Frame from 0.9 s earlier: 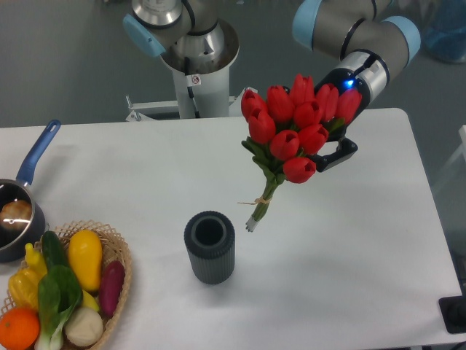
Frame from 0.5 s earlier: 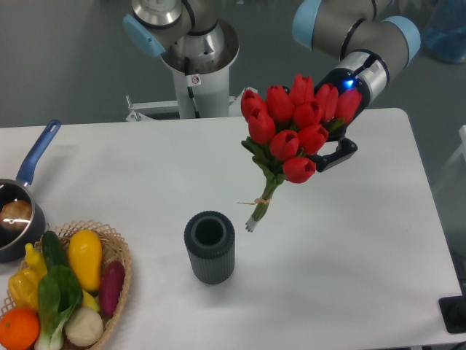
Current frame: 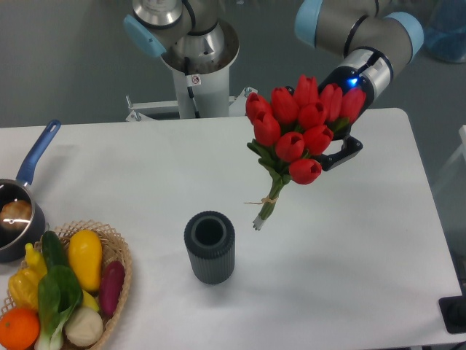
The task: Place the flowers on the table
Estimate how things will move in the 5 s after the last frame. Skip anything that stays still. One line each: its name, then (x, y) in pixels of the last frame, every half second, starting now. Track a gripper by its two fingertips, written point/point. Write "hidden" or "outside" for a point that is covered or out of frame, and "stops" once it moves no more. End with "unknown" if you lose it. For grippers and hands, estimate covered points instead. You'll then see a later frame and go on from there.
red tulip bouquet: (298, 139) (296, 144) (300, 157) (303, 170) (307, 182) (302, 185) (297, 187) (296, 197) (296, 207) (302, 208) (306, 210)
gripper: (294, 176)/(268, 154) (297, 180)/(270, 161) (305, 187)/(278, 171) (319, 193)/(293, 179) (332, 194)/(308, 182) (326, 192)/(304, 180) (312, 187)/(293, 174) (316, 195)/(299, 181) (306, 212)/(290, 198) (313, 212)/(297, 197) (318, 215)/(302, 201)

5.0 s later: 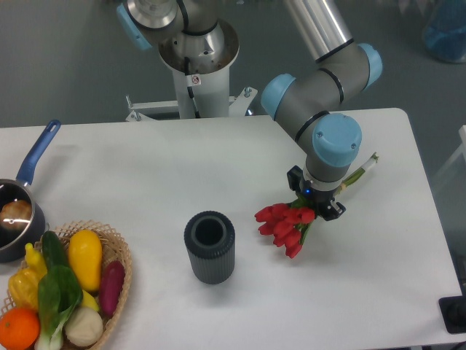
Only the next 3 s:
red tulip bouquet: (306, 210) (303, 213) (301, 214) (298, 216) stops
gripper: (318, 215)/(302, 201) (313, 219)/(298, 205) (311, 218)/(295, 203) (310, 218)/(293, 202) (313, 221)/(290, 199) (337, 220)/(305, 194) (337, 226)/(305, 200)

